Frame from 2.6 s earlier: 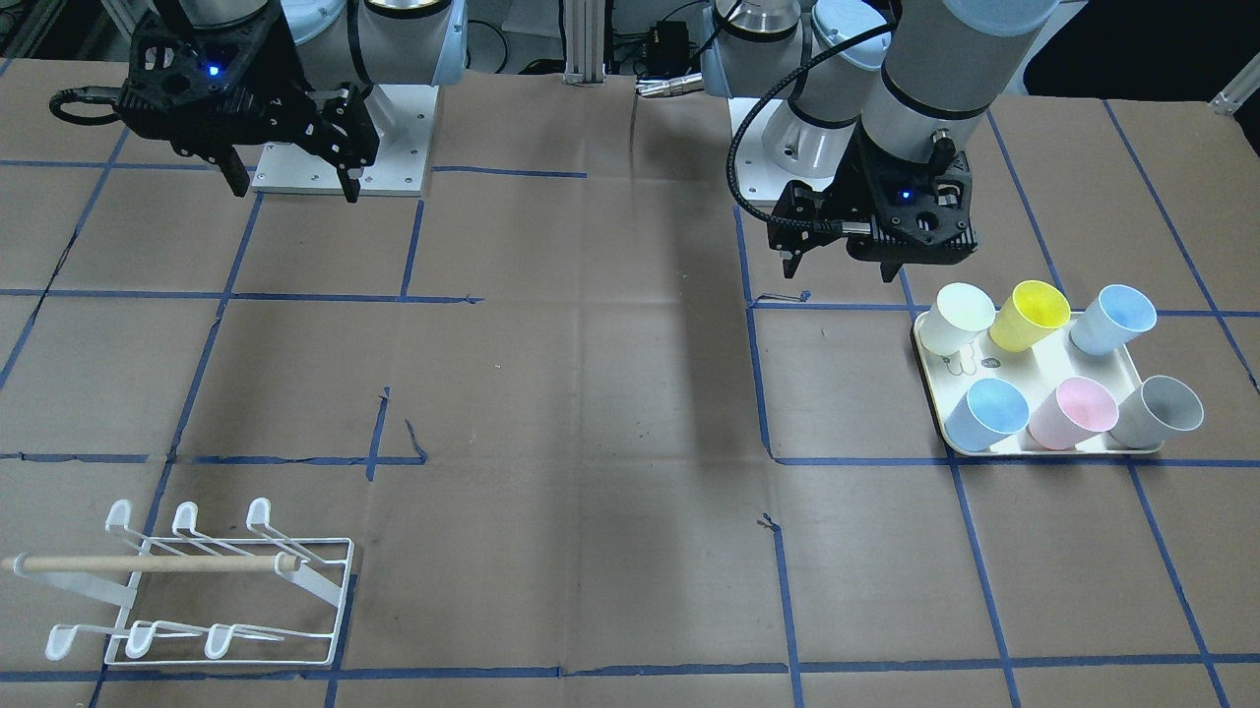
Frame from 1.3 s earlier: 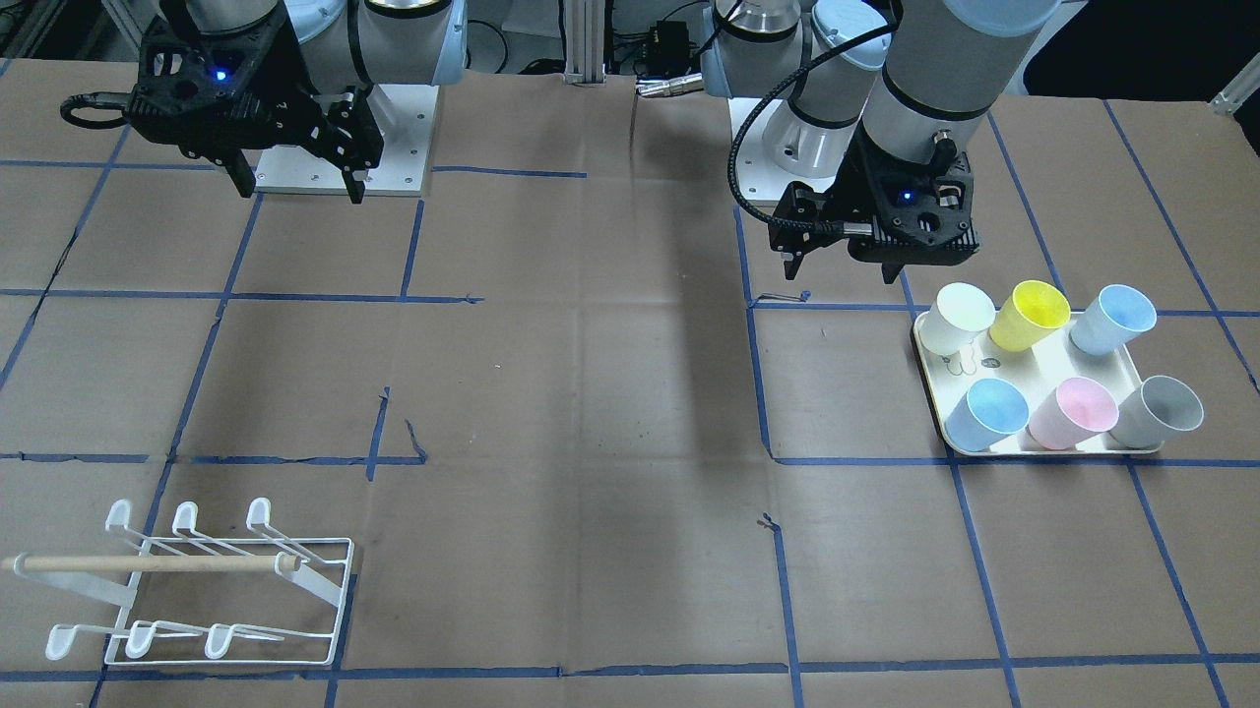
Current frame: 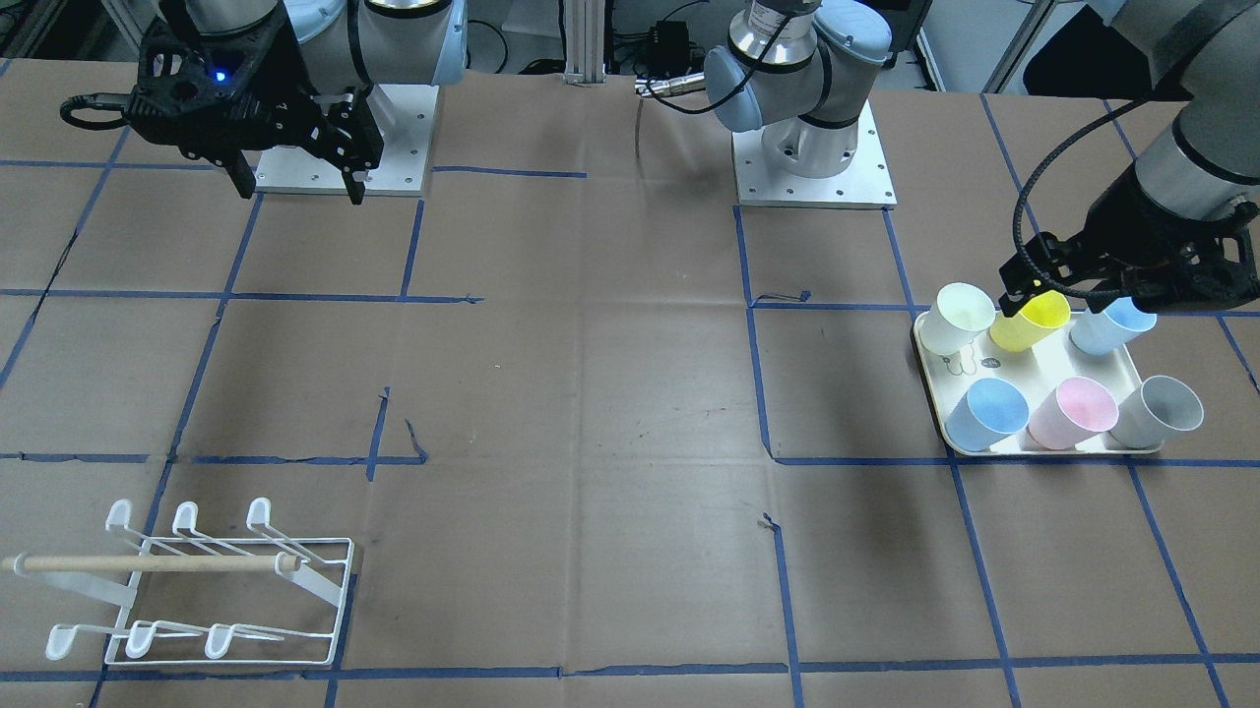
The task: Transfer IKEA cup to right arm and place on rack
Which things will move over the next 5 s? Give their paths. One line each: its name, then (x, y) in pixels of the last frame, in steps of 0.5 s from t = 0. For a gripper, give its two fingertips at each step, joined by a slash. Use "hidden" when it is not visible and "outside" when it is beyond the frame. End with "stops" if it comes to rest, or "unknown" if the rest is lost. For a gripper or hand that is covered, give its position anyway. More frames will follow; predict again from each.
light blue cup: (986, 413) (986, 413) (986, 413) (986, 413) (986, 413) (987, 413) (1017, 387) (1047, 361) (1007, 377) (932, 415) (856, 454)
robot's left gripper: (1083, 306)/(1004, 310) (1073, 342)/(1000, 346) (1030, 382)/(962, 386) (1011, 401)/(946, 404) (1002, 405)/(937, 407) (989, 405)/(948, 407) (985, 404)/(983, 404) (1019, 355)/(1017, 355) (1050, 322)/(1048, 322) (967, 384)/(965, 384) (854, 408)/(853, 406)
robot's right gripper: (355, 198)/(256, 193) (355, 199)/(257, 194) (354, 199)/(256, 194) (353, 199)/(255, 194) (353, 198)/(255, 193) (353, 207)/(254, 201) (379, 253)/(294, 241) (420, 298)/(359, 292) (478, 288)/(442, 293) (485, 280)/(469, 286) (477, 277)/(464, 290)

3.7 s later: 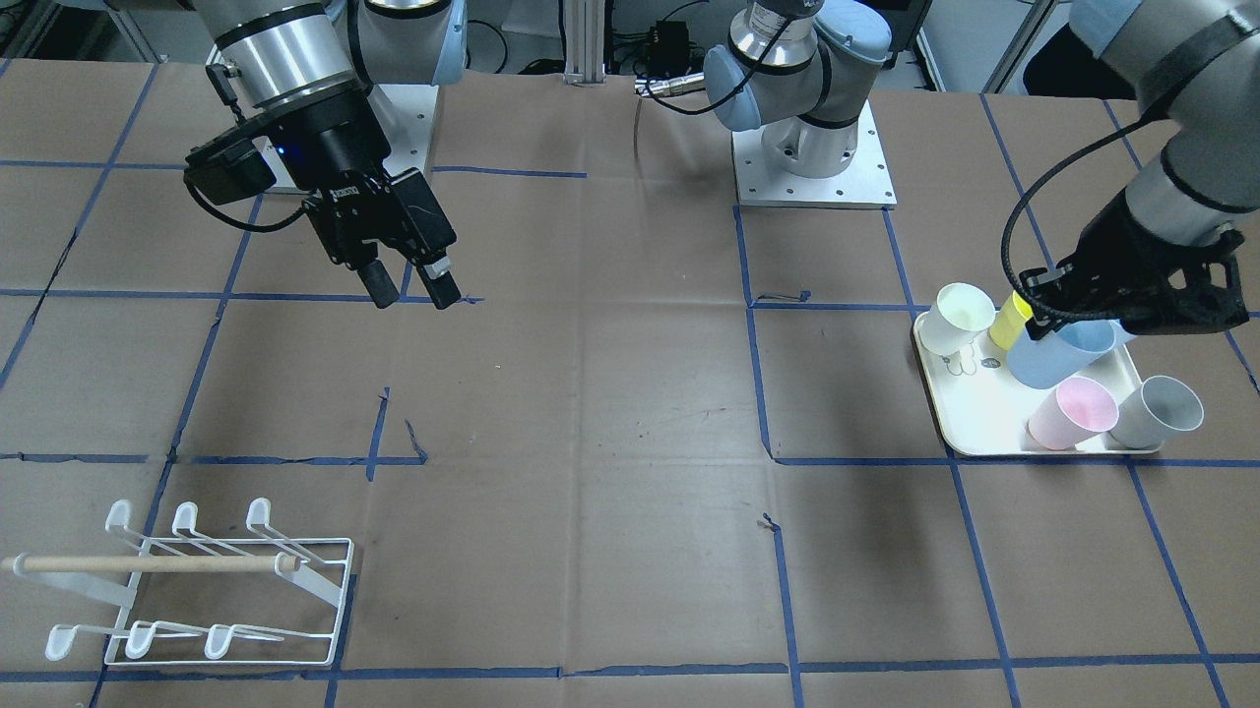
light blue cup: (1057, 352) (982, 390) (906, 428) (830, 462) (749, 435) (667, 408) (596, 384) stops
robot's left gripper: (1034, 334)/(1032, 334) (1039, 340)/(1037, 340) (925, 390)/(924, 389) (823, 417)/(822, 415) (736, 390)/(734, 388) (625, 351)/(624, 349) (599, 344)/(598, 343) stops
robot's right gripper: (446, 300)/(394, 301) (485, 283)/(457, 288) (482, 276)/(468, 285) (480, 284)/(467, 296) (490, 331)/(478, 327) (501, 351)/(496, 342) (516, 355)/(513, 347) (548, 375)/(541, 363) (559, 388)/(550, 376) (575, 399)/(563, 385) (592, 395)/(578, 381)

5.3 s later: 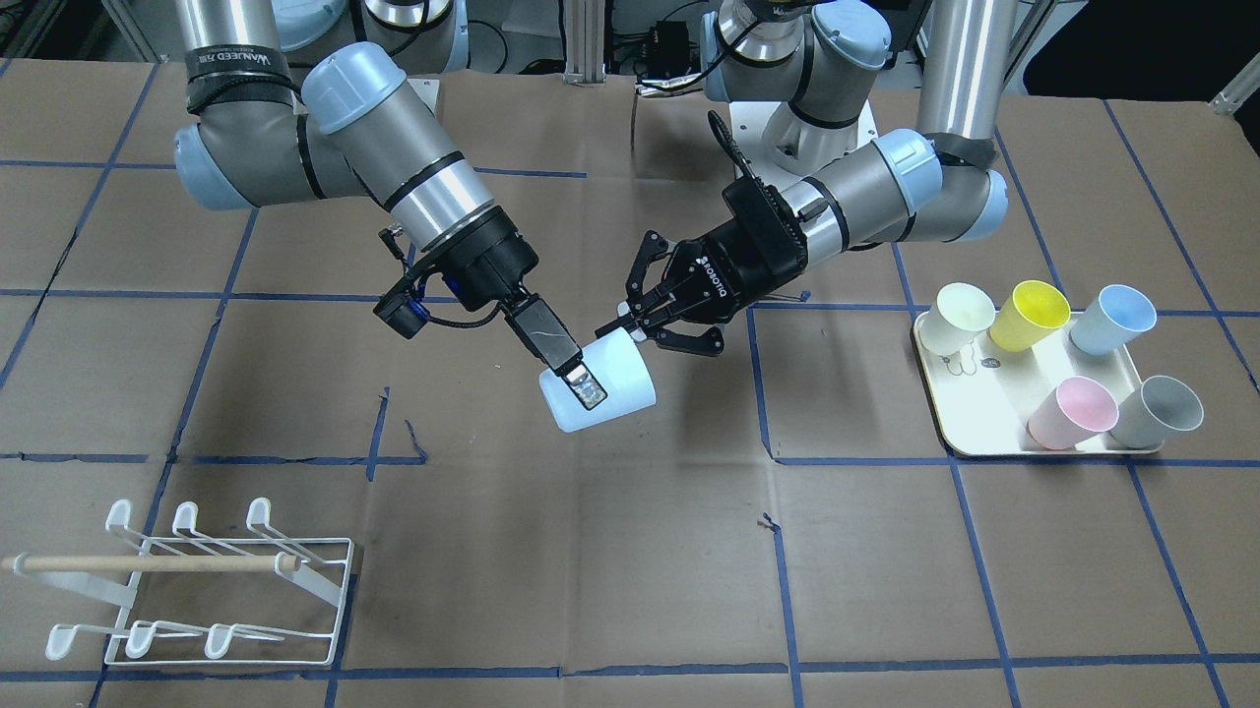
light blue cup: (596, 384) (598, 384) (597, 384) (586, 388) (489, 434) (381, 493) (247, 581) (172, 629) (149, 642) (169, 649) (201, 653)
robot's left gripper: (598, 343)/(597, 341) (599, 344)/(598, 342) (606, 349)/(598, 337) (643, 381)/(599, 310) (718, 387)/(662, 310) (790, 427)/(719, 363) (863, 463)/(780, 440) (872, 364)/(781, 362) (903, 273)/(808, 274) (915, 273)/(818, 269) (951, 280)/(859, 275)
robot's right gripper: (594, 396)/(580, 382) (596, 399)/(585, 387) (595, 399)/(584, 387) (590, 403)/(578, 392) (514, 441)/(490, 443) (401, 485)/(350, 500) (289, 564)/(209, 582) (160, 656)/(72, 671) (168, 652)/(84, 664) (204, 645)/(126, 657) (235, 640)/(143, 655)

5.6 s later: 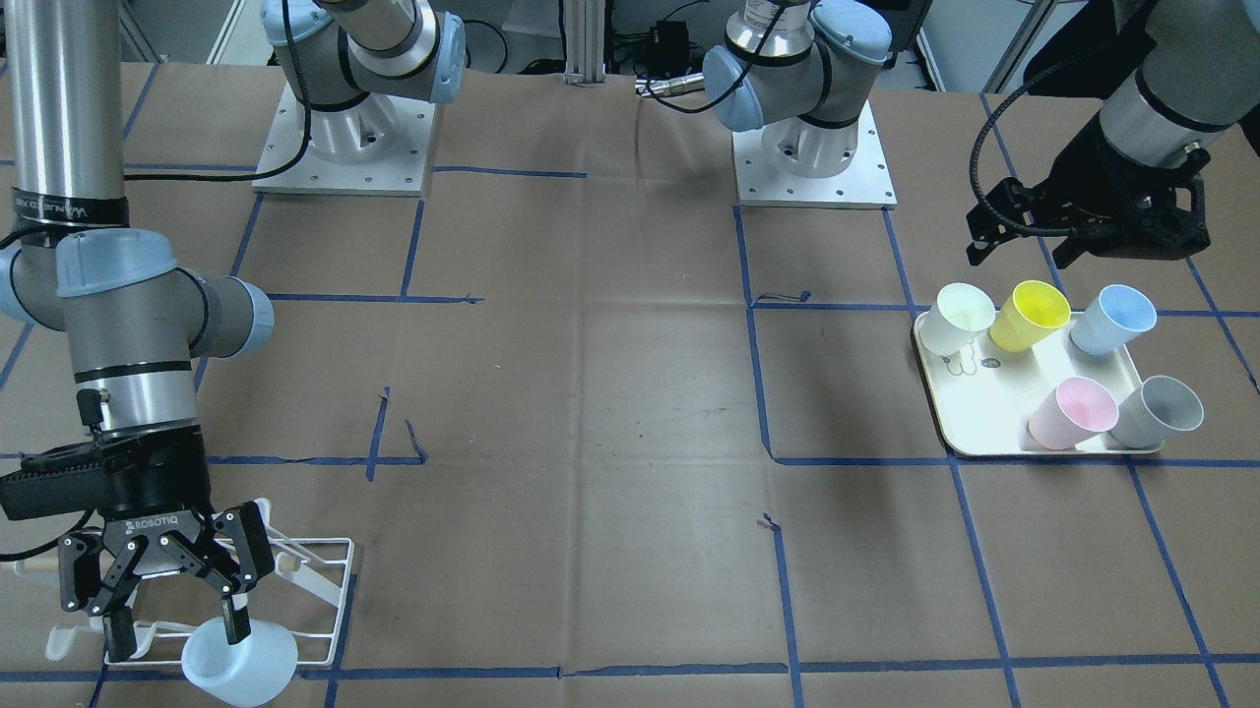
white cup: (957, 319) (957, 319) (957, 319) (959, 320) (966, 322) (973, 325) (989, 340) (1019, 371) (1049, 402) (1000, 472) (893, 486)
robot's left gripper: (1048, 263)/(970, 260) (1049, 255)/(980, 253) (1001, 292)/(937, 291) (973, 313)/(912, 312) (976, 311)/(919, 311) (957, 315)/(937, 315) (985, 314)/(984, 314) (1076, 275)/(1074, 275) (1058, 351)/(1056, 351) (1004, 438)/(1002, 436) (873, 437)/(872, 435)
robot's right gripper: (234, 636)/(128, 653) (220, 632)/(109, 651) (220, 617)/(100, 641) (264, 568)/(151, 596) (309, 506)/(226, 528) (360, 462)/(314, 480) (428, 437)/(409, 447) (455, 425)/(453, 430) stops

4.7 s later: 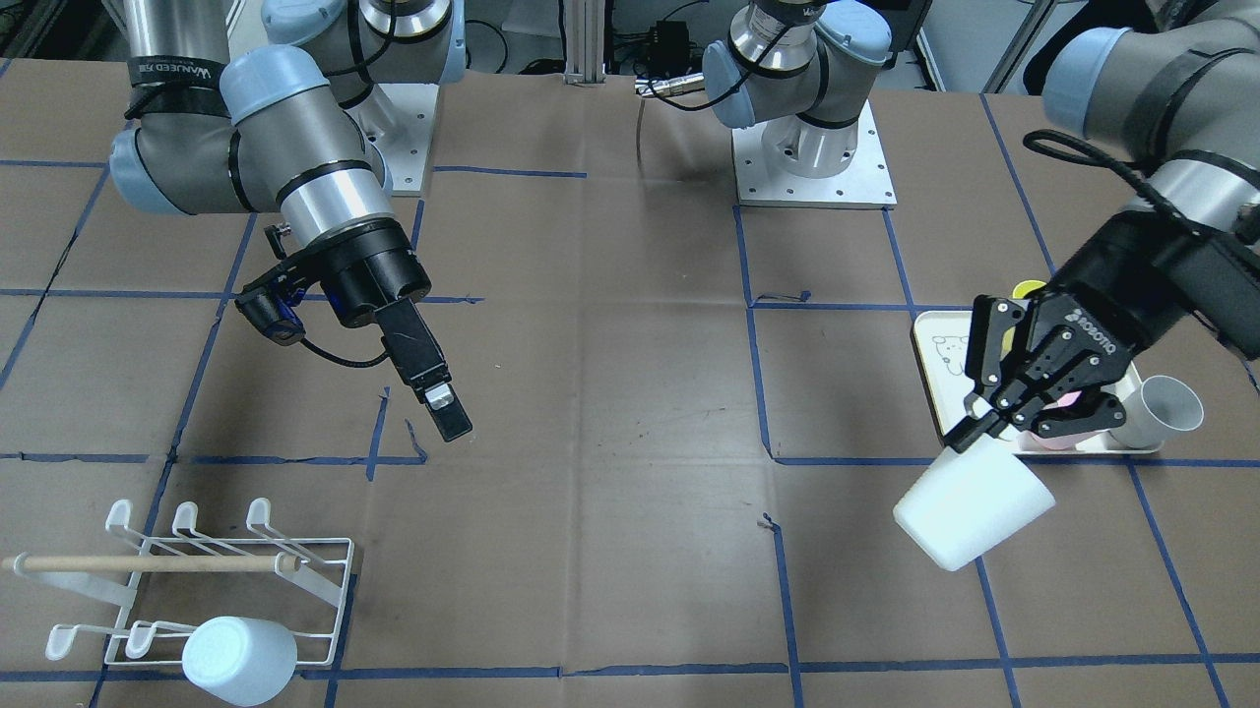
white cup: (973, 503) (841, 475) (710, 446) (674, 418) (654, 402) (646, 400) stops
robot's left gripper: (957, 451)/(955, 449) (821, 423)/(819, 421) (706, 403)/(704, 401) (664, 372)/(663, 370) (645, 362)/(643, 361) stops
robot's right gripper: (457, 430)/(456, 432) (459, 433)/(465, 430) (486, 423)/(492, 419) (502, 424)/(505, 419) (559, 422)/(553, 416) (583, 417)/(574, 412) (600, 417)/(590, 411) (615, 424)/(603, 417) (631, 431)/(617, 422) (637, 430)/(622, 421) (642, 432)/(630, 425)

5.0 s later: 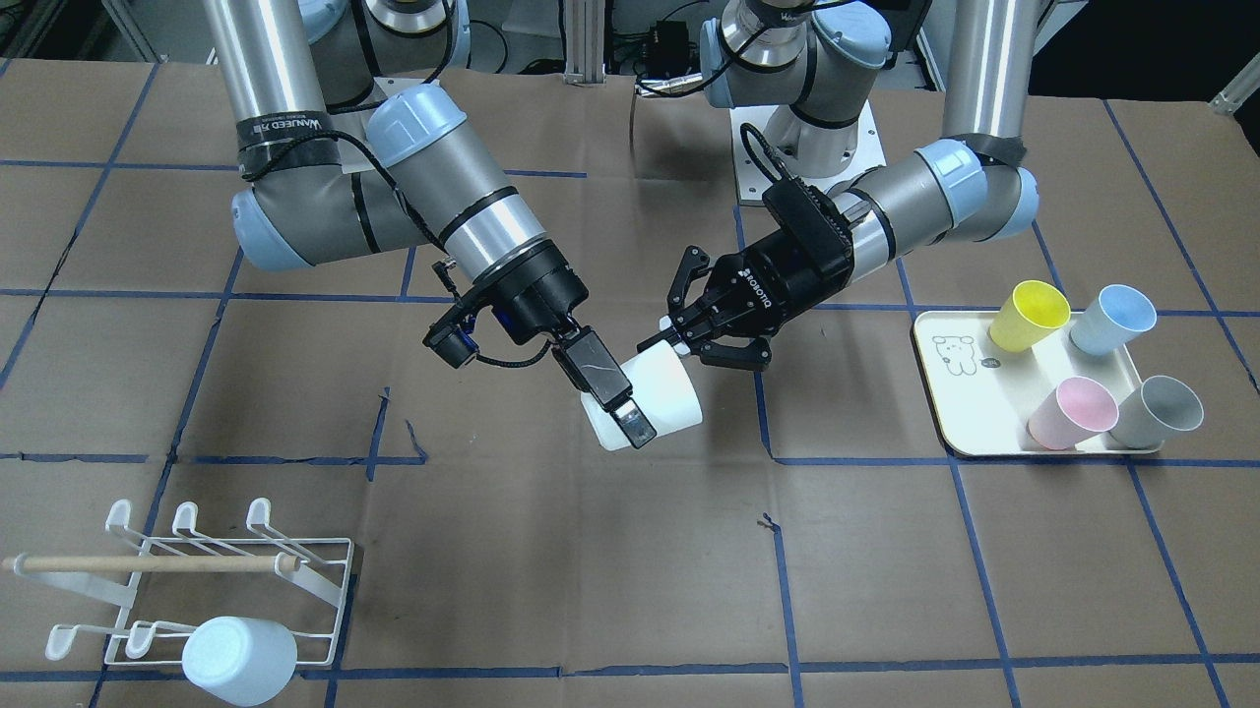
white cup: (642, 399) (643, 394) (644, 393) (643, 394) (600, 416) (449, 464) (313, 514) (183, 564) (52, 614) (20, 637) (16, 651)
robot's left gripper: (640, 359)/(639, 357) (642, 362)/(638, 355) (660, 382)/(629, 333) (731, 403)/(673, 324) (813, 443)/(741, 369) (946, 552)/(851, 506) (925, 517)/(830, 506) (901, 341)/(809, 338) (897, 284)/(806, 280) (902, 290)/(810, 286) (910, 290)/(818, 288)
robot's right gripper: (642, 432)/(629, 425) (645, 433)/(634, 426) (645, 433)/(635, 426) (646, 433)/(635, 426) (608, 458)/(601, 450) (457, 508)/(445, 511) (289, 531)/(241, 550) (147, 564)/(69, 583) (50, 636)/outside outside (32, 682)/outside

